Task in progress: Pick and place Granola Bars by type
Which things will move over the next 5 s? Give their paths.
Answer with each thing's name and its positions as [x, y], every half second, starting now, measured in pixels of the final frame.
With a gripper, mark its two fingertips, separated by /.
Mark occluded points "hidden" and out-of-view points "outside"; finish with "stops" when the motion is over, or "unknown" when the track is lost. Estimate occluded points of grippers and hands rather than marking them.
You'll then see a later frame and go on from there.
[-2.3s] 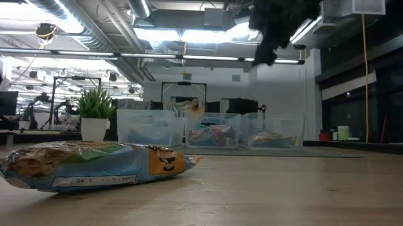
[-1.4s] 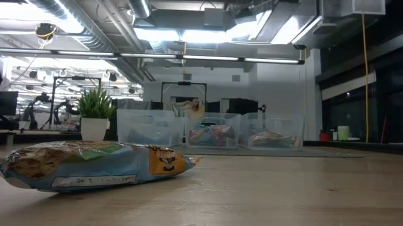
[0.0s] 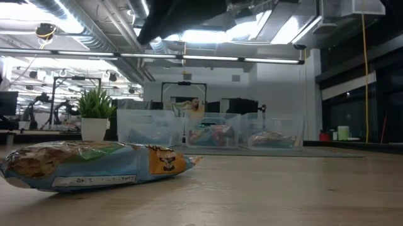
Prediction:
blue granola bar packet: [97, 166] [98, 164] [100, 162] [113, 147] [175, 78] [206, 63] [230, 62] [253, 61] [268, 105] [270, 137] [271, 139]
robot's right gripper: [157, 10]/[138, 22] [167, 113]/[136, 113] [151, 160]/[115, 150] [139, 154]/[134, 152] [195, 90]/[192, 91] outside [252, 4]/[252, 5] [260, 42]/[260, 42] [271, 100]/[272, 100] [267, 98]/[269, 100] [262, 50]/[265, 58]

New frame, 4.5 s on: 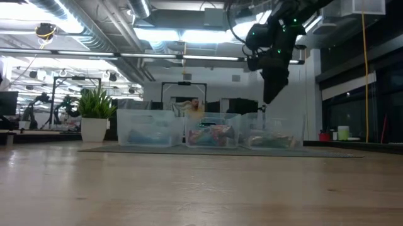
robot's left gripper: outside outside outside outside [100, 7]/outside [114, 59]/[112, 51] [113, 75]/[110, 72] [113, 74]/[111, 71] [113, 75]/[111, 71] [114, 50]/[112, 45] [114, 47]/[111, 42]
robot's right gripper: [267, 98]/[269, 100] [262, 50]/[265, 58] outside outside/[312, 4] outside/[301, 4] outside/[300, 0] outside/[300, 1] outside/[300, 1] outside/[299, 6] [309, 19]/[307, 28] [336, 18]/[321, 33]

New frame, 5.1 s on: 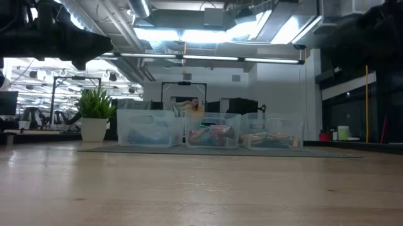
robot's left gripper: [114, 47]/[111, 42] [114, 47]/[111, 42] [114, 47]/[111, 42] [114, 47]/[111, 42] [114, 47]/[111, 42] [113, 60]/[111, 56] [111, 75]/[106, 71] [104, 65]/[97, 58] [103, 56]/[96, 48] stops
robot's right gripper: [341, 26]/[326, 40] [330, 35]/[319, 42] [321, 46]/[314, 50] [316, 50]/[312, 54] [322, 45]/[315, 49] stops

